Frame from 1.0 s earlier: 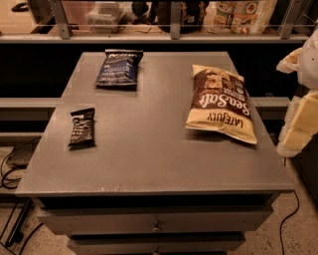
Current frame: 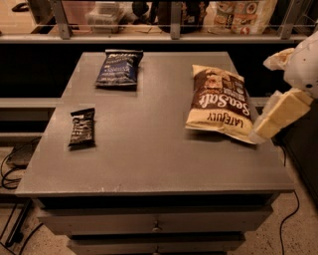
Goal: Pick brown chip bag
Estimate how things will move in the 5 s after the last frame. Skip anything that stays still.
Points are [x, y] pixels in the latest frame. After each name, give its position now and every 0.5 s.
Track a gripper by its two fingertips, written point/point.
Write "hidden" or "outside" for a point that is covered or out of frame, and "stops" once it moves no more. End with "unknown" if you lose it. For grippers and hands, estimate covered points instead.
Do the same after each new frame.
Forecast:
brown chip bag: [220, 103] [220, 103] [220, 103] [220, 103] [221, 103] [221, 100] [221, 92] [218, 86] [218, 88] [221, 71] [225, 54]
robot gripper: [254, 139]/[264, 63] [230, 129]/[249, 59] [223, 129]/[243, 63] [215, 128]/[235, 70] [211, 129]/[231, 78] [211, 128]/[230, 86] [213, 116]/[228, 90] [218, 97]/[224, 87] [217, 87]/[223, 78] [223, 55]/[228, 45] [230, 23]/[234, 12]

